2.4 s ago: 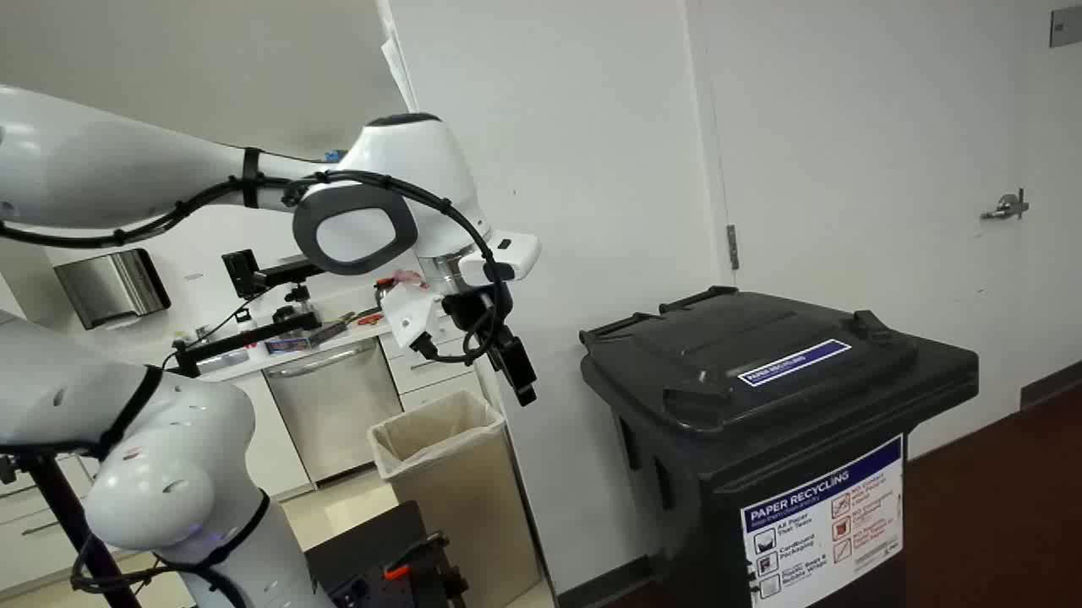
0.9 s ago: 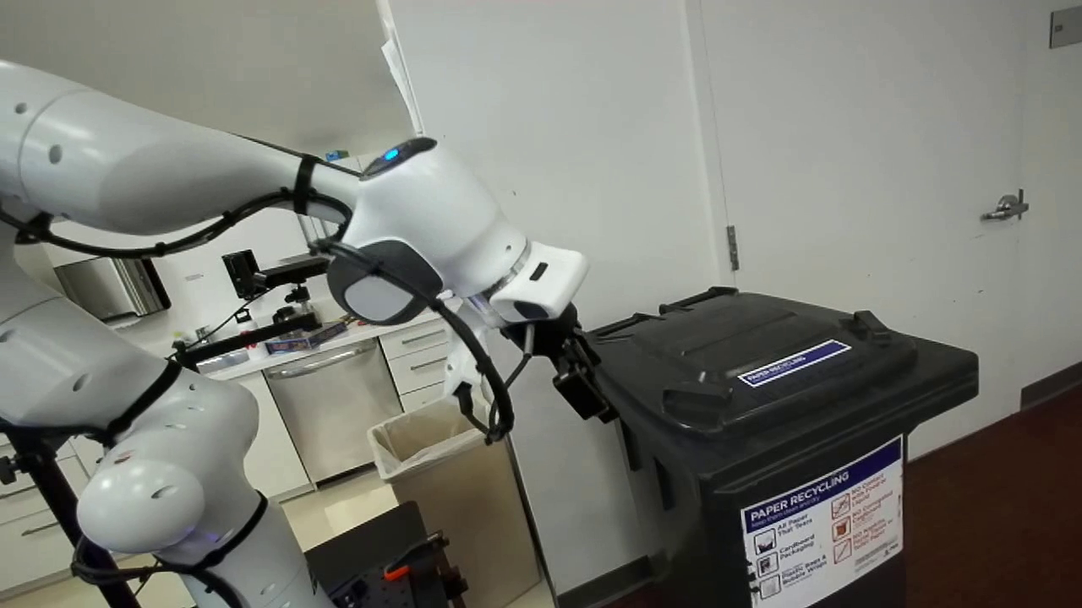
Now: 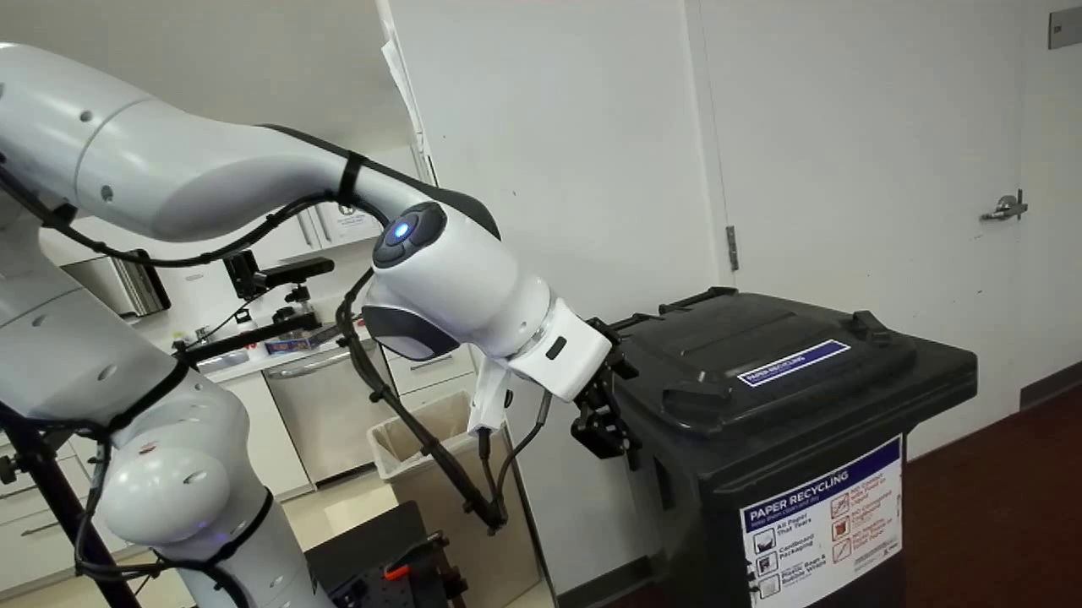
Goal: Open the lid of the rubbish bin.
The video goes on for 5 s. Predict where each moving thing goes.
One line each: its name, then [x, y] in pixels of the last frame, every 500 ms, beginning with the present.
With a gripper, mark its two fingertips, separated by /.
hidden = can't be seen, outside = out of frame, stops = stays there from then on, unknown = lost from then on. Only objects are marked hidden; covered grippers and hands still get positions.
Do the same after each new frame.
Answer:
gripper: [638, 444]/[633, 379] [659, 422]/[662, 351] [669, 422]/[672, 351] [668, 446]/[666, 375] [684, 425]/[671, 356] [676, 447]/[669, 381] [674, 433]/[666, 368] [685, 405]/[676, 348] [693, 410]/[686, 360] [717, 412]/[713, 364] [722, 407]/[719, 364]

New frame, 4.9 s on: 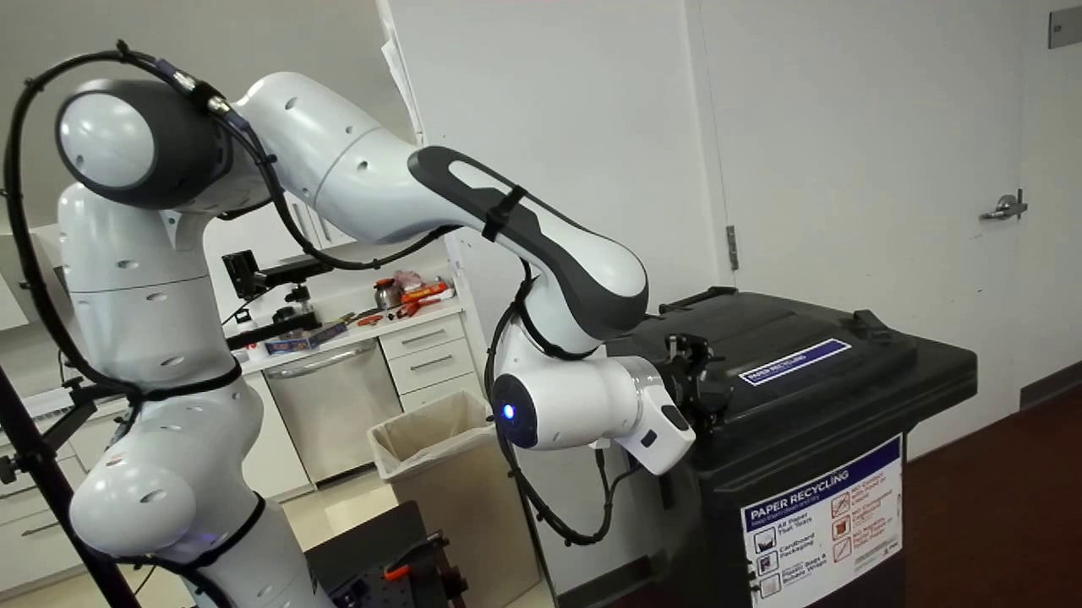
black bin lid: [746, 355] [744, 353] [743, 353] [742, 352] [742, 350] [743, 345] [745, 331] [746, 312] [746, 293] [739, 275] [729, 258]
gripper: [722, 408]/[719, 363] [720, 406]/[716, 363] [693, 391]/[692, 353] [691, 390]/[691, 358] [693, 387]/[693, 379] [695, 384]/[695, 377] [692, 361]/[691, 354] [691, 325]/[689, 318] [691, 300]/[690, 292] [685, 283]/[684, 277] [670, 256]/[668, 250]

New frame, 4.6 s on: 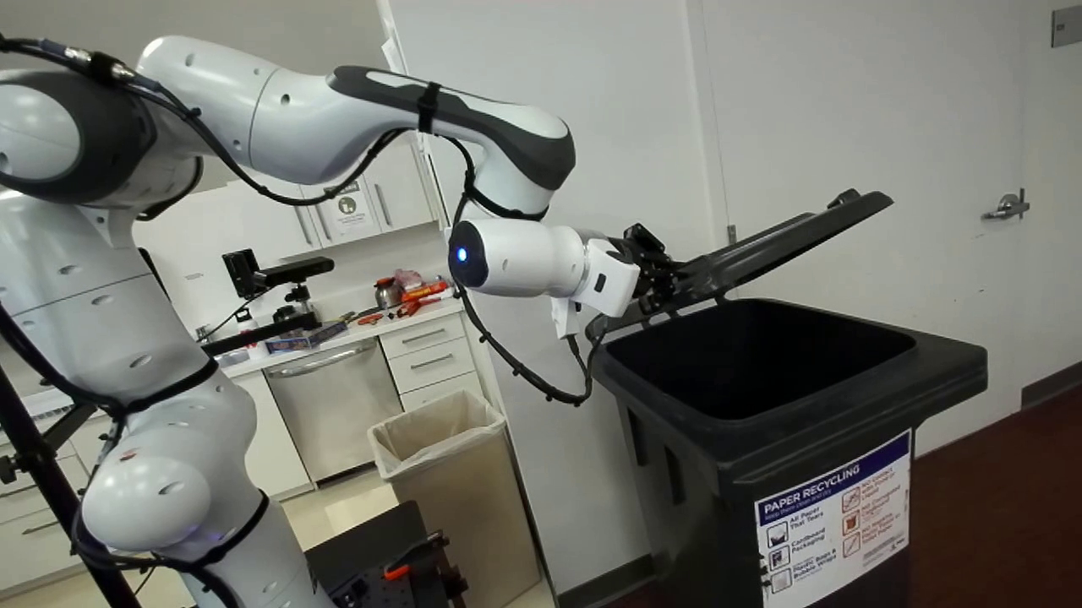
black bin lid: [737, 272] [727, 254] [725, 249] [716, 245] [700, 231] [692, 215] [684, 207] [670, 203] [654, 201] [635, 201] [629, 201]
black paper recycling bin: [783, 473] [781, 473] [781, 473] [779, 473] [778, 473] [778, 469] [773, 466] [763, 465] [757, 465] stops
gripper: [683, 278]/[681, 272] [668, 252]/[665, 246] [665, 246]/[662, 240] [656, 247]/[653, 241] [632, 210]/[628, 205] [628, 187]/[624, 183] [637, 175]/[633, 172] [628, 163]/[624, 160] [600, 157]/[595, 156] [575, 157]/[571, 157] [567, 158]/[559, 161]

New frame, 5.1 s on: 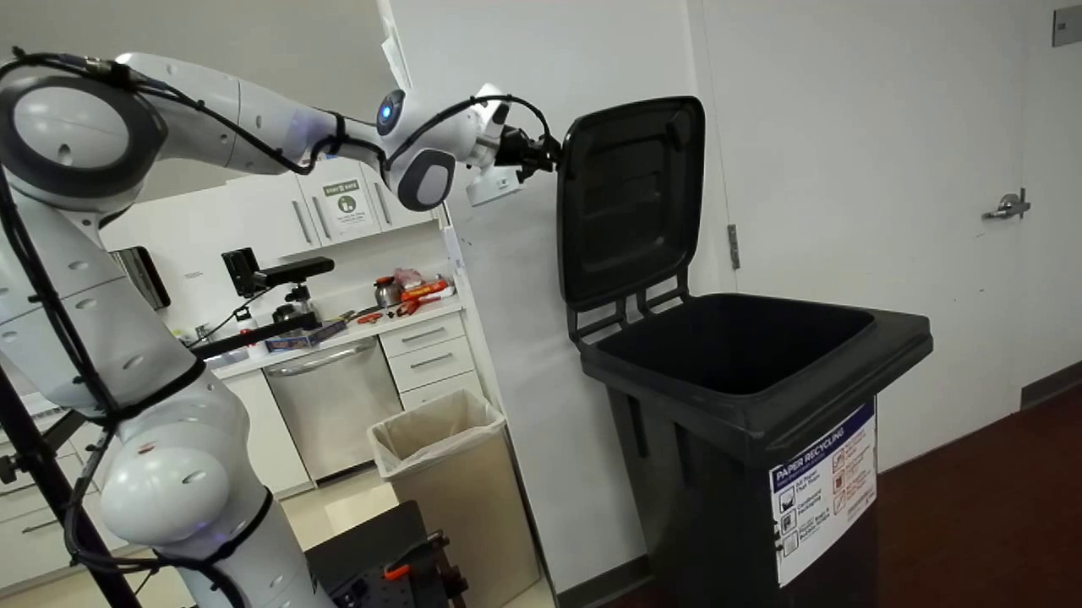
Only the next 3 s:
black bin lid: [629, 201] [627, 201] [611, 202] [599, 206] [591, 210] stops
gripper: [566, 161]/[553, 167] [558, 168]/[531, 188] [536, 169]/[511, 193] [523, 172]/[502, 202] [490, 166]/[478, 201] [479, 124]/[473, 165] [520, 102]/[497, 140]

